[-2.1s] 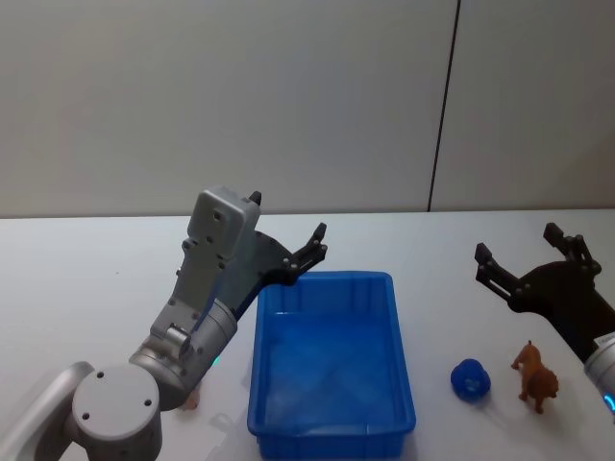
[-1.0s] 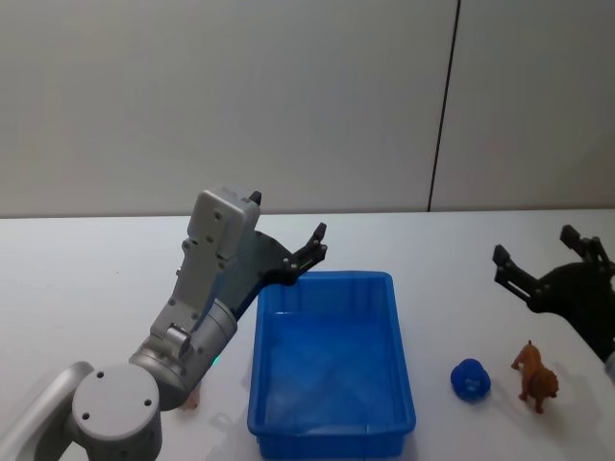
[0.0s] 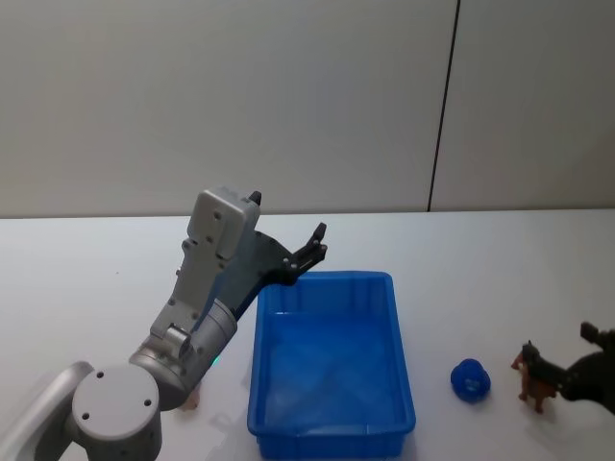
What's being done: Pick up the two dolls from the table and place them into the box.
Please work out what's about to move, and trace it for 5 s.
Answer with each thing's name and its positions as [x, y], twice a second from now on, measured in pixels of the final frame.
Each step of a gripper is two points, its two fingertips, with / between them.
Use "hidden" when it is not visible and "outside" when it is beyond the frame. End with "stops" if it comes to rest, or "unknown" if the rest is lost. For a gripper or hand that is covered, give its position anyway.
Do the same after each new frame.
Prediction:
brown toy lion: [535, 376] [535, 376] [535, 376] [526, 344] [517, 311] [471, 294] [400, 287] [347, 378] [337, 400] stops
robot's right gripper: [526, 354]/[581, 332] [517, 386]/[570, 364] [515, 389]/[556, 373] [525, 378]/[549, 369] [513, 331]/[537, 322] [465, 292]/[487, 280] [388, 301]/[409, 284] [343, 332]/[378, 298] [358, 330]/[403, 290] [408, 342]/[454, 306] [434, 369]/[479, 335]

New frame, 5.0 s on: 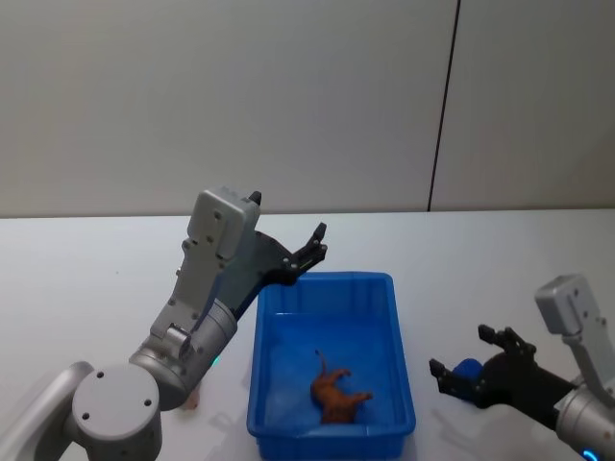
round blue toy: [470, 380] [470, 380] [470, 380] [470, 378] [461, 356] [427, 324] [392, 311] hidden [365, 364] stops
robot's left gripper: [258, 194]/[319, 225] [258, 194]/[319, 225] [258, 194]/[319, 225] [258, 194]/[319, 225] [258, 194]/[319, 225] [258, 194]/[319, 225] [258, 194]/[319, 225] [258, 194]/[319, 225] [258, 194]/[319, 225] [258, 195]/[319, 226] [221, 223]/[284, 251]
robot's right gripper: [434, 369]/[479, 335] [441, 388]/[485, 355] [446, 387]/[491, 357] [452, 385]/[482, 367] [451, 360]/[472, 348] [419, 319]/[436, 307] [349, 328]/[371, 307] [330, 335]/[371, 294] [381, 311]/[425, 273] [423, 305]/[469, 271] [437, 303]/[483, 271]

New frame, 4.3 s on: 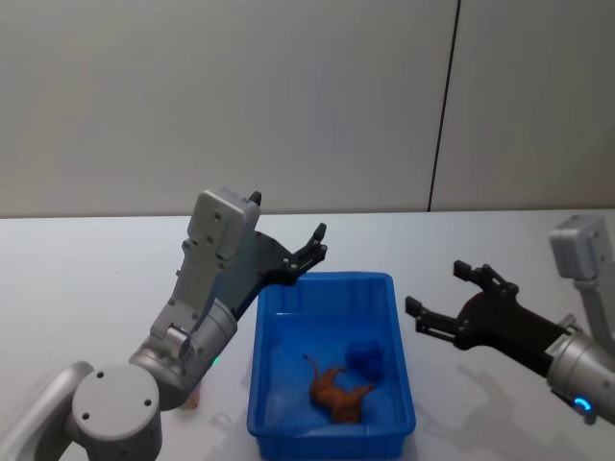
pink toy pig: [188, 371] [188, 371] [188, 371] [188, 371] [188, 371] [187, 370] [185, 362] [198, 334] [260, 278] [293, 354] [290, 343]
robot's left gripper: [258, 194]/[319, 225] [243, 206]/[304, 236] [185, 262]/[249, 285] [150, 324]/[214, 340] [145, 361]/[205, 373] [150, 372]/[201, 381] [167, 372]/[191, 377] [185, 338]/[207, 344] [247, 281]/[268, 291] [288, 256]/[331, 281] [294, 246]/[350, 281]
robot's right gripper: [410, 306]/[455, 271] [433, 303]/[479, 271] [440, 303]/[486, 271] stops

